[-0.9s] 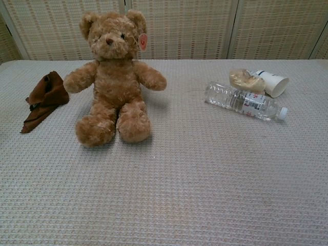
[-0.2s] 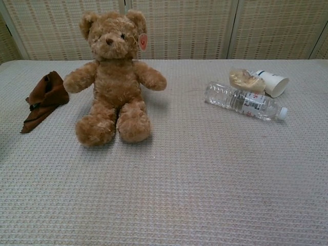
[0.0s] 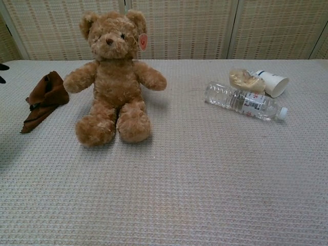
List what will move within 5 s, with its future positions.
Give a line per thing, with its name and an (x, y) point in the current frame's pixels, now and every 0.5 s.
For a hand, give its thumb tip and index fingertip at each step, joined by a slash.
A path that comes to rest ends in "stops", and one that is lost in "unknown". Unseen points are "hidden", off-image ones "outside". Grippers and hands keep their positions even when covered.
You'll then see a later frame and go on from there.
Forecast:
left robot hand: (0, 111)/(9, 68) (35, 105)/(48, 63) (47, 111)/(60, 73) (63, 99)/(70, 67) (77, 95)/(81, 67) (82, 93)/(84, 70) (80, 86)/(80, 72) (76, 77)/(73, 67) (75, 80)/(73, 72) (78, 90)/(76, 83) (67, 92)/(70, 75)

